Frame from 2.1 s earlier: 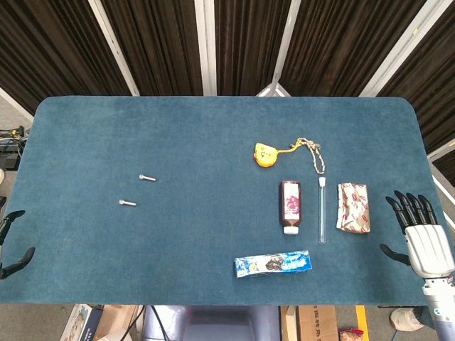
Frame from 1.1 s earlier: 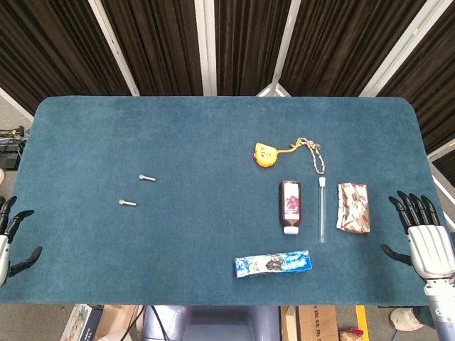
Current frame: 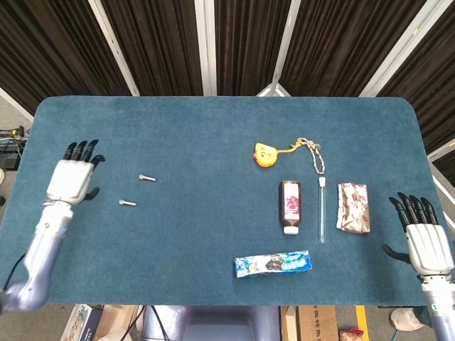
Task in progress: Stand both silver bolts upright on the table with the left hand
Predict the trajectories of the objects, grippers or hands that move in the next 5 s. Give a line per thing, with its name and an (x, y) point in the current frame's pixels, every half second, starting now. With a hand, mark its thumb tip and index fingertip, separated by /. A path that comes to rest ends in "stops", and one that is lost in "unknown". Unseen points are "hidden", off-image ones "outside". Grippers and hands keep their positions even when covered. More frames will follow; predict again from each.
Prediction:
silver bolt: (147, 178) (147, 178) (147, 178) hidden (147, 178) (147, 179) (146, 180) hidden (149, 179) (155, 181) (167, 183)
left robot hand: (98, 188)/(105, 160) (125, 180)/(131, 156) (143, 184)/(147, 168) (152, 185)/(156, 172) (152, 184)/(155, 175) (151, 183)/(154, 175) (150, 183)/(154, 176) (151, 183)/(155, 176) (153, 183)/(155, 177) (159, 184)/(160, 179) (168, 186)/(169, 181)
right robot hand: (382, 246)/(390, 198) (387, 244)/(396, 196) (390, 242)/(400, 195) (390, 242)/(399, 195) (389, 242)/(398, 195) stops

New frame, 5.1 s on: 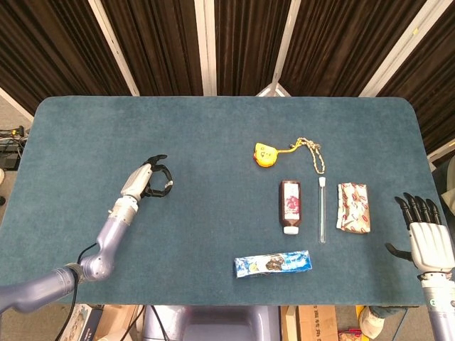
silver bolt: (169, 184) (173, 185) (172, 187) (168, 188) (165, 189) (162, 191) stops
left robot hand: (170, 186)/(171, 181) (174, 187)/(174, 182) (173, 189)/(173, 184) (169, 190)/(169, 185) (166, 191)/(166, 186) (163, 193)/(164, 185) (159, 189)/(163, 176) (141, 186)/(146, 174) (122, 201)/(127, 190) (126, 207)/(130, 196) (132, 208)/(135, 199)

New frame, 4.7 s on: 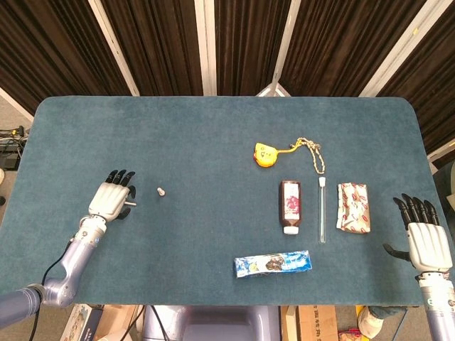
left robot hand: (129, 208)/(134, 198) (133, 207)/(136, 200) (132, 207)/(134, 202) (134, 206)/(135, 202) (132, 204)/(133, 199) (130, 206)/(131, 200) (131, 208)/(131, 202) (129, 207)/(130, 201) (118, 208)/(120, 195) (77, 221)/(74, 193) (51, 232)/(45, 199)

